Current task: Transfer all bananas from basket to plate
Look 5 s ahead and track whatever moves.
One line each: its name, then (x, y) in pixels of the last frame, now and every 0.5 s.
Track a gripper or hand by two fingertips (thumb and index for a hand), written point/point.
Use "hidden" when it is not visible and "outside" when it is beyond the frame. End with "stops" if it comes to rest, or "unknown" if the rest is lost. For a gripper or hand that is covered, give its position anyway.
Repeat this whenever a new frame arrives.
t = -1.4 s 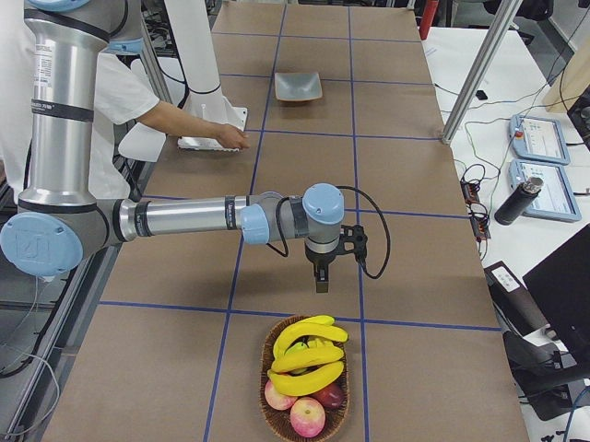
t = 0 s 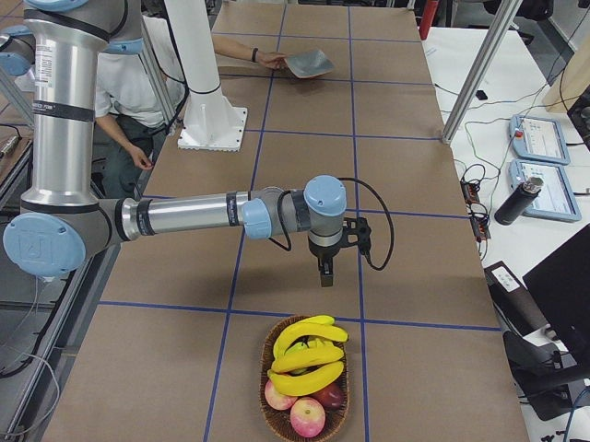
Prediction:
yellow banana: (302, 327) (302, 327) (302, 327) (302, 327) (302, 328) (301, 329) (301, 328) (301, 327) (297, 324) (292, 318) (284, 297)
hand on the right: (287, 56)/(288, 64) (246, 83)/(247, 90) (204, 110)/(207, 116) (163, 137)/(166, 141) (164, 135)/(167, 139) (166, 133)/(169, 137) outside outside outside outside outside
robot's right gripper: (323, 252)/(326, 281) (314, 261)/(316, 290) (302, 288)/(304, 318) (293, 303)/(295, 334) (289, 312)/(291, 342) (289, 317)/(291, 342) (290, 322)/(292, 337) (293, 319)/(294, 333) (296, 309)/(298, 323) (294, 319)/(294, 321) (291, 327)/(291, 327)

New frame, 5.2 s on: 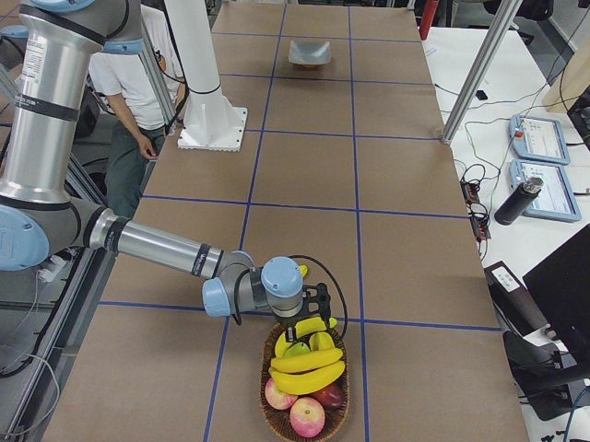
yellow banana: (280, 285) (280, 285) (280, 285) (280, 285) (280, 284) (279, 284) (278, 284) (283, 274) (287, 263) (299, 230) (318, 171)
robot's left gripper: outside/(329, 1) outside/(329, 1) outside/(329, 1) outside/(329, 1) outside/(328, 1) outside/(328, 1) outside/(328, 1) outside/(328, 1) outside/(328, 1) outside/(337, 2) (346, 15)/(346, 18)
robot's right gripper: (291, 327)/(291, 327) (295, 320)/(295, 320) (294, 301)/(295, 324) (294, 277)/(296, 307) (281, 270)/(283, 299) (271, 270)/(272, 298) (272, 271)/(271, 297) (269, 279)/(267, 302) (270, 279)/(270, 291) (293, 234)/(293, 245) (314, 171)/(313, 181)

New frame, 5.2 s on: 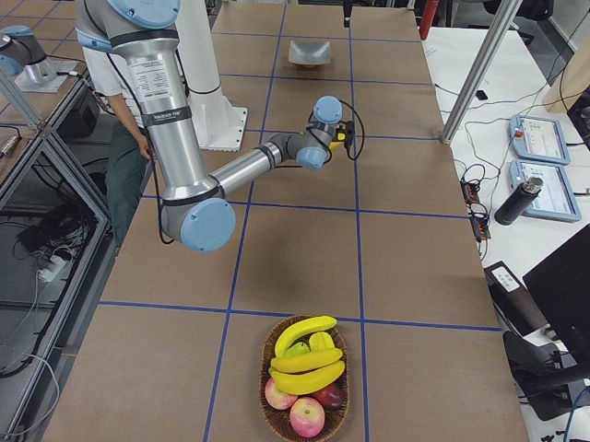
yellow banana: (326, 145) (321, 99) (324, 78) (325, 72) (327, 71) (328, 69) (327, 66) (325, 62) (324, 52) (323, 40) (320, 40)
robot's left gripper: (347, 24)/(347, 26) (346, 43)/(347, 44) (345, 63)/(347, 60) (343, 67)/(346, 61) (343, 70)/(346, 63) (346, 71)/(347, 68) (347, 71)/(348, 67) (342, 70)/(344, 68) (336, 55)/(338, 54) (337, 39)/(338, 40) (332, 40)/(333, 42)
robot's right gripper: (319, 141)/(318, 151) (312, 98)/(310, 107) (315, 78)/(312, 88) (320, 67)/(316, 77) (321, 64)/(316, 74) (320, 66)/(316, 75) (323, 61)/(316, 78) (329, 70)/(320, 93) (343, 101)/(335, 125) (347, 121)/(339, 145) (348, 125)/(340, 149)

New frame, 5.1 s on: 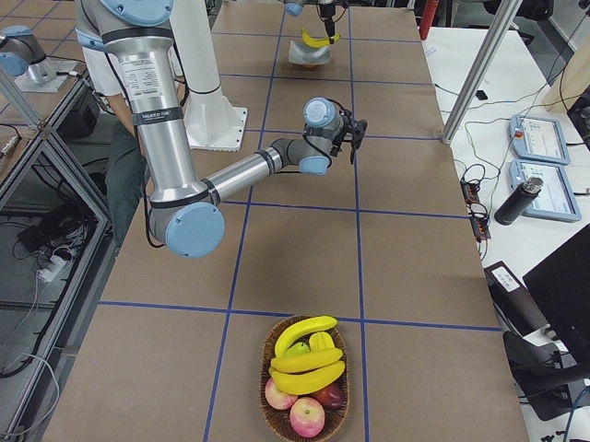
yellow banana: (319, 41) (316, 42) (314, 44) (313, 50) stops
robot's right gripper: (348, 125)/(340, 149) (348, 128)/(340, 151) (348, 128)/(340, 151) (348, 127)/(340, 150) (347, 135)/(339, 158) (345, 173)/(338, 198) (334, 230)/(330, 257) (323, 281)/(323, 311) (312, 307)/(313, 337) (310, 314)/(310, 339) (308, 318)/(309, 338)

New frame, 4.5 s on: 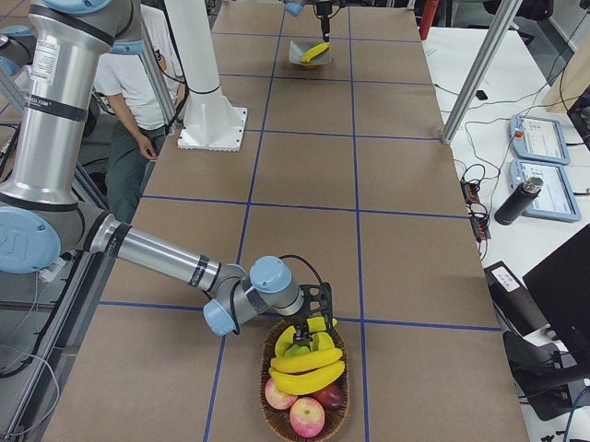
long curved yellow banana: (301, 330) (301, 330) (301, 331) (301, 332) (301, 333) (301, 331) (301, 323) (301, 316) (308, 299) (326, 256) (333, 191)
robot's left gripper: (326, 38)/(327, 40) (326, 38)/(327, 40) (325, 36)/(327, 38) (325, 35)/(327, 37) (325, 35)/(327, 37) (325, 35)/(327, 37) (325, 34)/(327, 36) (325, 34)/(327, 36) (325, 34)/(327, 36) (333, 36)/(336, 36) (349, 41)/(354, 38)
robot's right gripper: (309, 315)/(310, 339) (308, 318)/(309, 338) (308, 318)/(308, 337) (307, 322)/(307, 334) (307, 317)/(308, 336) (307, 319)/(307, 337) (306, 321)/(306, 333) (307, 303)/(308, 315) (310, 296)/(312, 308) (330, 255)/(332, 267) (343, 177)/(344, 188)

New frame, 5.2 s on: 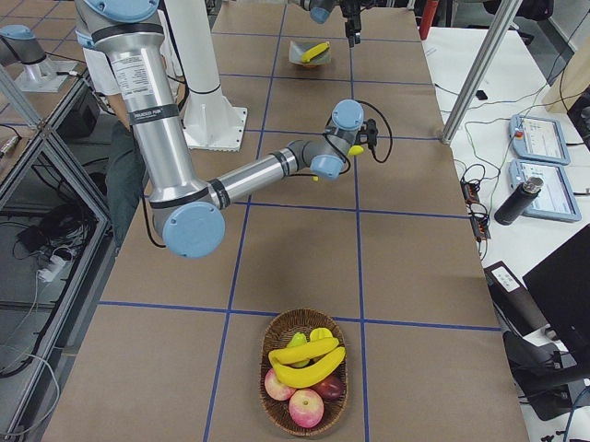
long curved yellow banana: (334, 157) (326, 127) (318, 100) (319, 91) (319, 86) (318, 83) (318, 80) (315, 75) (313, 64) (312, 43) (309, 40)
robot's left gripper: (353, 45)/(357, 42) (350, 59)/(355, 55) (340, 71)/(345, 67) (334, 77)/(338, 73) (333, 79)/(336, 75) (333, 80)/(335, 78) (332, 79)/(334, 76) (332, 78)/(334, 76) (329, 64)/(330, 61) (326, 43)/(328, 41) (322, 39)/(325, 38)
robot's right gripper: (338, 146)/(339, 156) (325, 106)/(326, 115) (322, 90)/(323, 99) (322, 79)/(324, 88) (321, 74)/(323, 83) (321, 71)/(322, 80) (321, 70)/(322, 80) (318, 68)/(323, 91) (329, 82)/(331, 106) (338, 100)/(339, 124) (340, 104)/(340, 128)

